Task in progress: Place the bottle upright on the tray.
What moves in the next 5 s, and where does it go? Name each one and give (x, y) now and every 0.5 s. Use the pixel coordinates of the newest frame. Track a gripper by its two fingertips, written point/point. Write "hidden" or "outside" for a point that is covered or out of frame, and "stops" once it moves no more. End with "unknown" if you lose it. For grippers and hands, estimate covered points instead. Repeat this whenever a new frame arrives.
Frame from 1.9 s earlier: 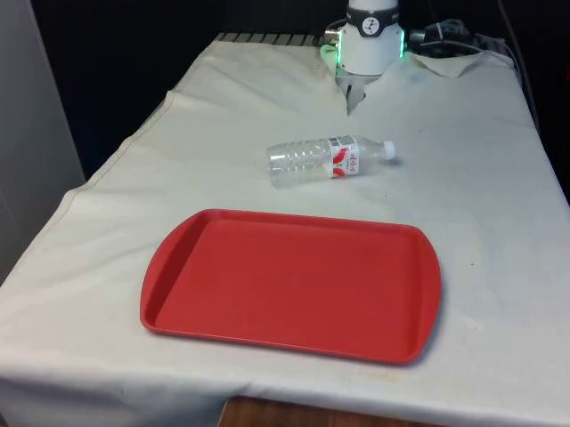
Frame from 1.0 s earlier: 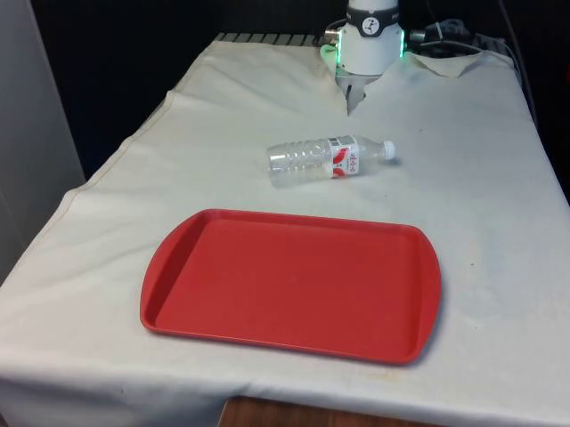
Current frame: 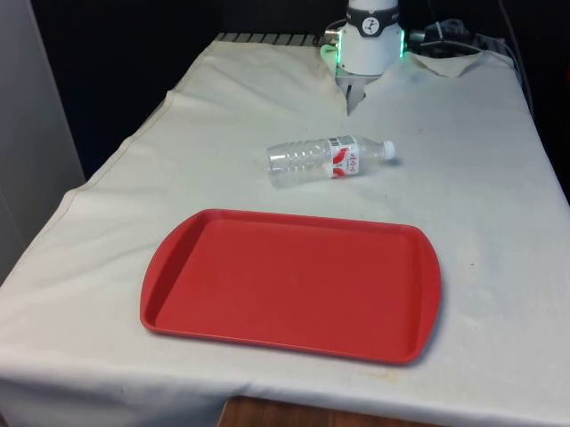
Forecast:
black two-finger robot gripper: outside outside outside outside outside outside outside (374, 4)/(317, 1) (373, 13)/(317, 12) (371, 20)/(318, 20) (369, 26)/(319, 29)

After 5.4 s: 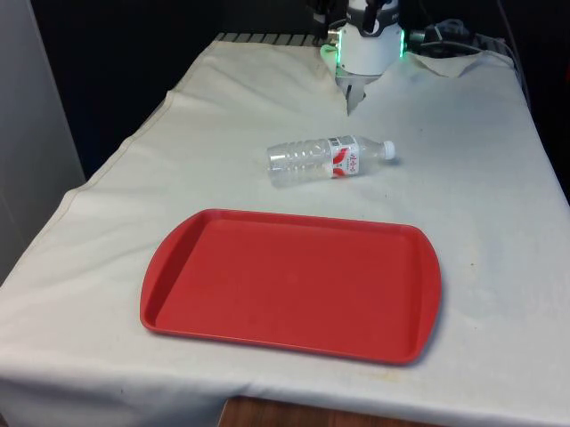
black two-finger robot gripper: (368, 31)/(320, 36) (362, 35)/(321, 43) (356, 39)/(319, 47) (350, 42)/(317, 50) (343, 44)/(315, 53) (336, 48)/(313, 58) (331, 53)/(312, 64) (326, 60)/(312, 67) (319, 77)/(320, 65) (319, 90)/(322, 71) (323, 101)/(322, 82)

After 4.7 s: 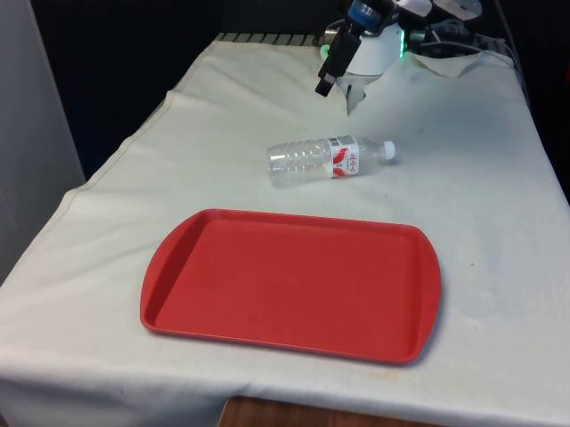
black two-finger robot gripper: (321, 94)/(322, 76) (324, 105)/(322, 86) (332, 118)/(325, 98) (339, 131)/(328, 109) (343, 138)/(329, 116) (346, 145)/(330, 122) (348, 150)/(330, 128) (345, 151)/(328, 129) (346, 160)/(330, 136) (345, 163)/(329, 140) (344, 168)/(330, 143)

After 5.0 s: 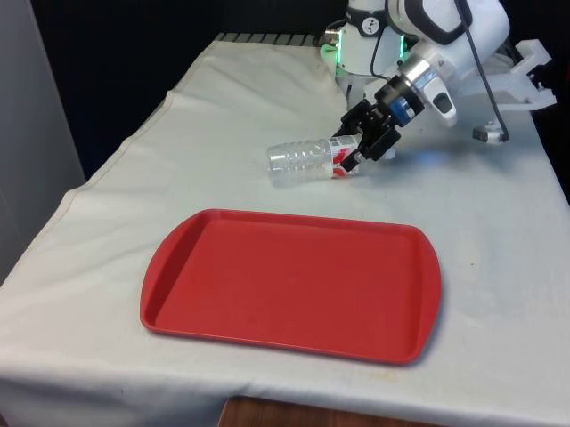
clear plastic water bottle: (328, 160) (327, 159) (325, 144) (323, 134) (322, 125) (318, 107) (314, 101) (312, 105) (313, 116) (313, 124) (311, 135)
black two-finger robot gripper: (344, 168)/(330, 143) (336, 161)/(331, 147) (334, 148)/(330, 134) (332, 137)/(328, 124) (331, 127)/(327, 114) (329, 109)/(324, 97) (324, 102)/(322, 91) (321, 107)/(319, 95) (321, 116)/(321, 105) (320, 124)/(321, 113) (317, 133)/(321, 120)

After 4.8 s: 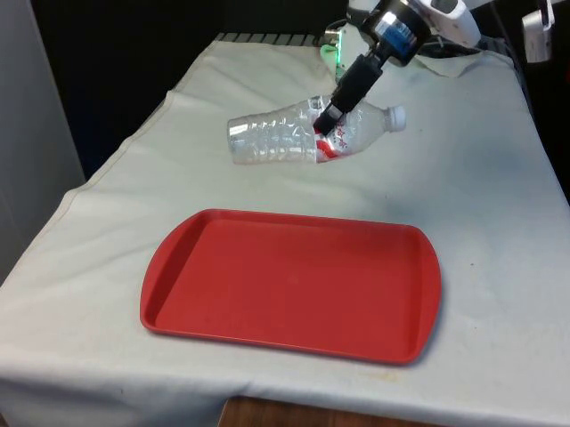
clear plastic water bottle: (312, 131) (311, 141) (311, 150) (312, 159) (315, 164) (317, 167) (322, 169) (328, 171) (333, 172) (338, 171) (342, 173)
black two-finger robot gripper: (318, 129)/(321, 117) (316, 138)/(321, 125) (314, 146)/(321, 134) (313, 155)/(323, 142) (314, 160)/(326, 148) (316, 164)/(330, 152) (319, 167)/(335, 156) (323, 168)/(341, 159) (328, 168)/(346, 161) (331, 167)/(351, 161) (334, 169)/(355, 165)

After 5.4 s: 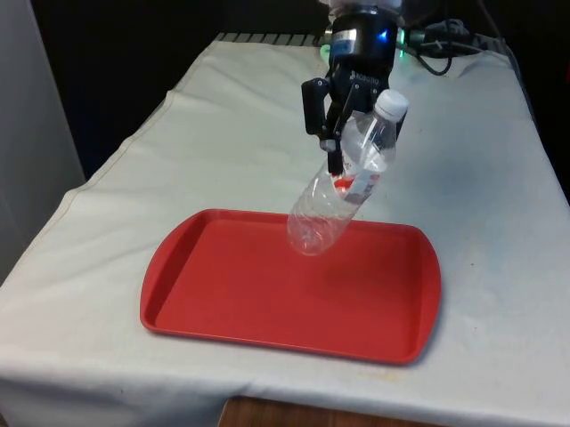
clear plastic water bottle: (345, 176) (338, 188) (330, 198) (322, 201) (309, 205) (297, 215) (278, 224) (272, 225) (273, 226) stops
black two-finger robot gripper: (336, 173)/(358, 170) (329, 186)/(353, 184) (319, 197)/(344, 197) (309, 199)/(335, 200) (297, 203)/(322, 206) (282, 212)/(308, 216) (267, 221)/(293, 227) (263, 221)/(290, 226) stops

